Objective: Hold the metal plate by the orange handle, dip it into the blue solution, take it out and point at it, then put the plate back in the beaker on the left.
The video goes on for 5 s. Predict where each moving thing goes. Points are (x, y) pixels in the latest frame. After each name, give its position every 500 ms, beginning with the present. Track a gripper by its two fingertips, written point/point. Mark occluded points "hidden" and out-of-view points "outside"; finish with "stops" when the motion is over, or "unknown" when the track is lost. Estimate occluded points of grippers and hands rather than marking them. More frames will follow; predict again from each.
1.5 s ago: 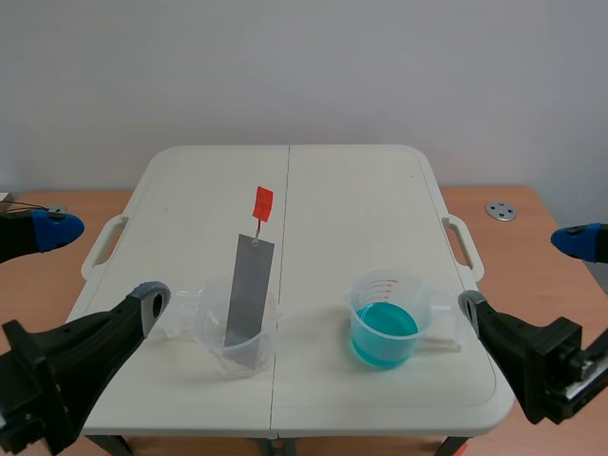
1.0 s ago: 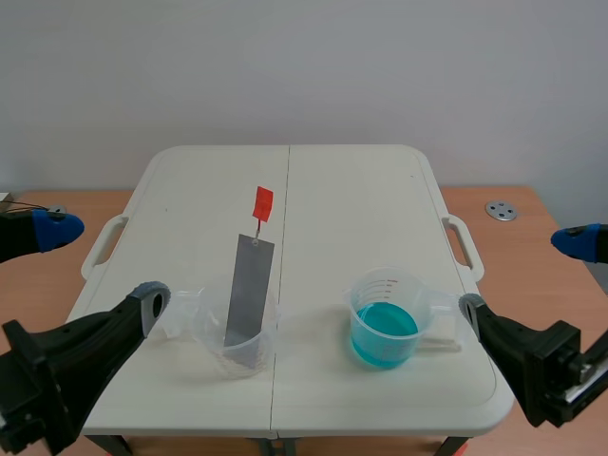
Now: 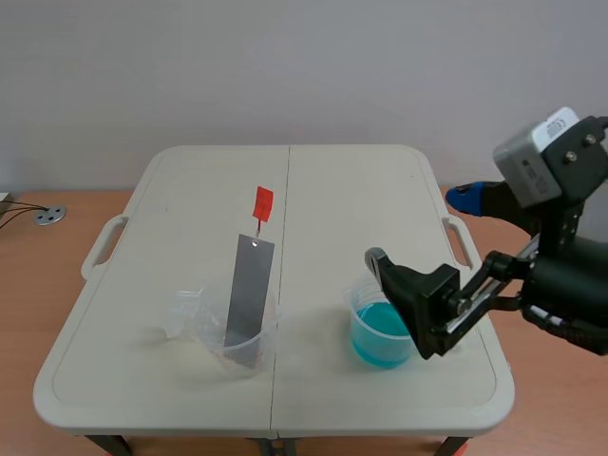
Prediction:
metal plate with orange handle: (250, 288) (250, 288) (250, 288) (250, 288) (250, 288) (250, 288) (248, 289) (239, 291) (229, 285) (212, 259) (208, 230)
robot's right gripper: (384, 251)/(458, 201) (314, 214)/(387, 169) (274, 204)/(343, 170) (247, 216)/(309, 191) (216, 225)/(278, 200) (213, 224)/(267, 206) (229, 219)/(255, 210) (229, 212)/(234, 210) (216, 213)/(217, 213) (178, 191)/(179, 190) (157, 160)/(158, 159)

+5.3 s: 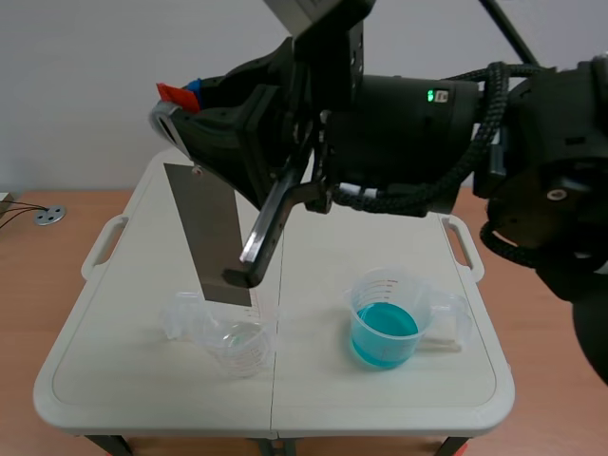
metal plate with orange handle: (206, 213) (288, 189) (370, 165) (435, 148) (440, 146) (442, 145) (441, 145) (441, 145) (441, 145) (440, 146) (431, 157)
robot's left gripper: outside outside outside (59, 262)/(59, 262) (202, 250)/(202, 250) (280, 254)/(280, 254) (306, 256)/(306, 256) (318, 252)/(318, 252) (292, 247)/(292, 247) (86, 219)/(86, 219) outside
robot's right gripper: (171, 115)/(172, 114) (270, 62)/(271, 62) (417, 27)/(417, 27) (453, 28)/(454, 27) (459, 36)/(460, 35) (460, 30)/(461, 30) (460, 30)/(461, 30) (460, 30)/(461, 30) (460, 30)/(461, 30) (460, 30)/(461, 30) (442, 50)/(443, 49)

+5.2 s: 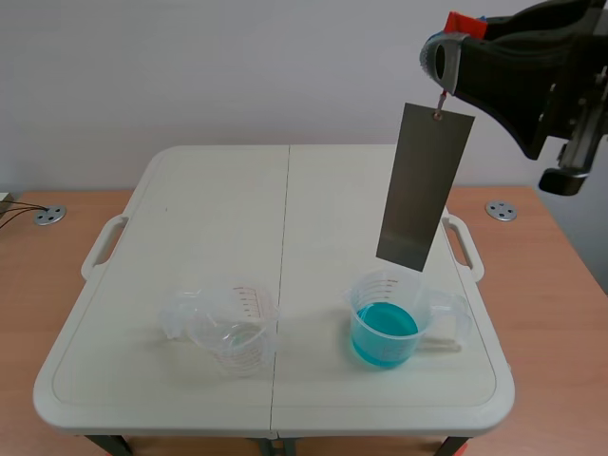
metal plate with orange handle: (426, 163) (429, 184) (420, 220) (418, 262) (408, 278) (397, 287) stops
robot's right gripper: (442, 50)/(442, 50) (443, 83)/(443, 83) (418, 143)/(419, 143) (422, 199)/(423, 198) (430, 207)/(431, 207) (396, 230)/(396, 230) stops

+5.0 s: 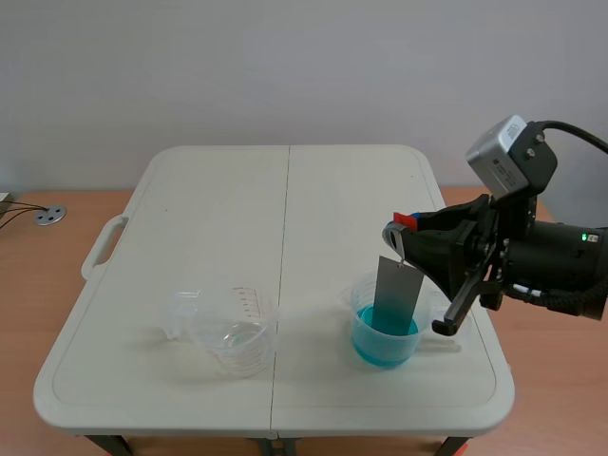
metal plate with orange handle: (395, 290) (395, 290) (402, 281) (398, 263) (400, 239) (402, 212) (404, 187) (410, 173) stops
robot's left gripper: outside outside outside outside outside outside outside (125, 253)/(125, 253) (227, 266)/(227, 266) (298, 273)/(298, 273) (322, 255)/(322, 255)
robot's right gripper: (396, 232)/(397, 232) (396, 232)/(397, 232) (407, 219)/(407, 219) (402, 196)/(403, 195) (403, 168)/(404, 168) (422, 122)/(423, 121) (418, 83)/(418, 82) (424, 67)/(424, 67) stops

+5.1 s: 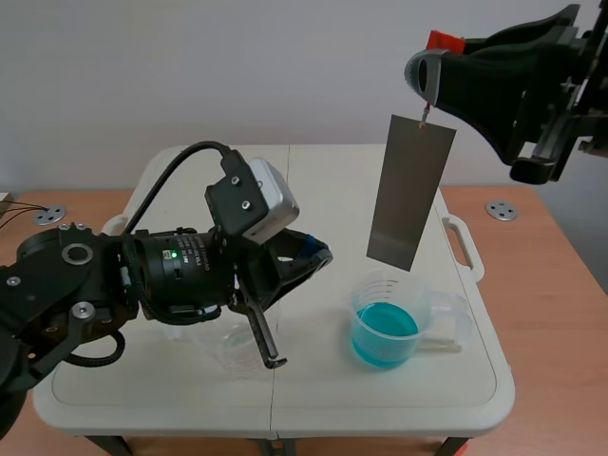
metal plate with orange handle: (411, 171) (411, 171) (411, 171) (411, 171) (373, 153) (302, 162) (259, 177) (224, 194) (188, 210) (192, 224) (197, 238)
robot's left gripper: (323, 255)/(323, 255) (323, 255)/(323, 255) (162, 205)/(162, 205) outside outside outside outside outside outside outside outside
robot's right gripper: (424, 68)/(424, 68) (424, 68)/(424, 68) (424, 68)/(424, 68) (424, 68)/(424, 68) (380, 45)/(381, 44) (294, 45)/(294, 44) (190, 74)/(191, 73) (127, 78)/(128, 78) (140, 120)/(141, 119) (145, 132)/(145, 131) (162, 155)/(163, 154)

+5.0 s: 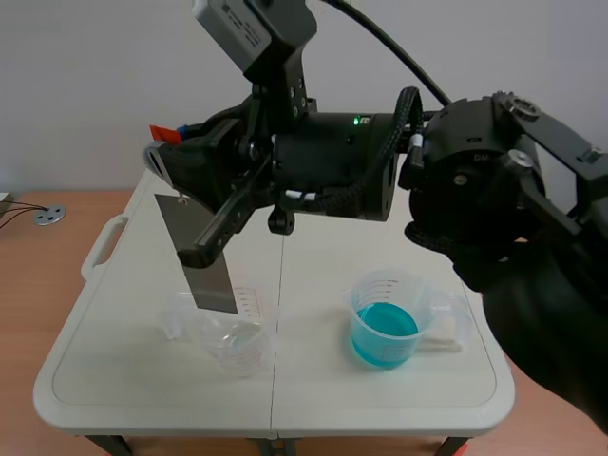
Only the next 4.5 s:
metal plate with orange handle: (197, 238) (200, 257) (204, 275) (209, 291) (217, 298) (225, 305) (236, 297) (247, 289) stops
robot's right gripper: (162, 155)/(163, 154) (143, 185)/(143, 184) (151, 194)/(152, 193) (181, 223)/(181, 223) (197, 244)/(198, 244) (187, 250)/(207, 235) (190, 234)/(258, 200) (239, 211)/(303, 184) (298, 209)/(364, 173) (351, 260)/(428, 213)

